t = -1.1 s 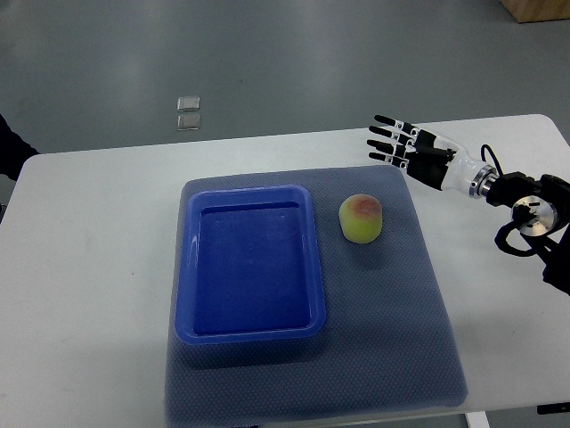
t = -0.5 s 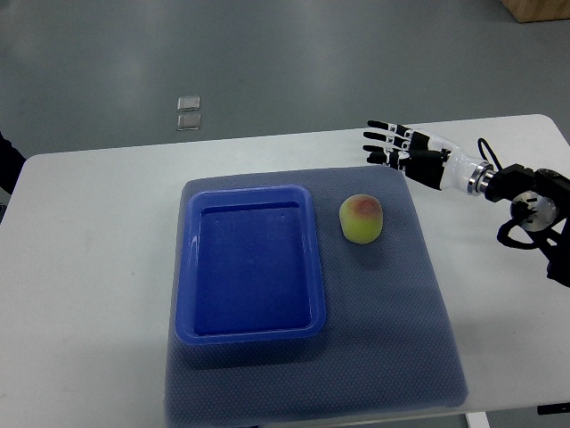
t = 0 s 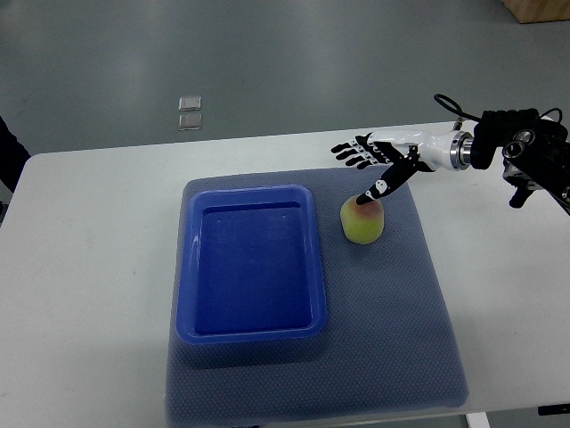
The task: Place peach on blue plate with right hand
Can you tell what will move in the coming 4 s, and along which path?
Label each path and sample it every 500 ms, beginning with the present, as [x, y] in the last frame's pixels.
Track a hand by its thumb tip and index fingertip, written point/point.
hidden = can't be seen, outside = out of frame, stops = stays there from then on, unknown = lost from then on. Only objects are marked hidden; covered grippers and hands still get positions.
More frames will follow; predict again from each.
yellow-red peach: [361, 218] [361, 218] [347, 201] [315, 210] [254, 259] [240, 269] stops
black and white robot hand: [358, 202]/[346, 163] [377, 240]/[338, 197] [359, 221]/[325, 182] [326, 230]/[293, 194] [268, 279]/[230, 245] [264, 286]/[215, 244] [258, 226]/[239, 191] [312, 176]/[299, 170] [352, 165]/[338, 175]

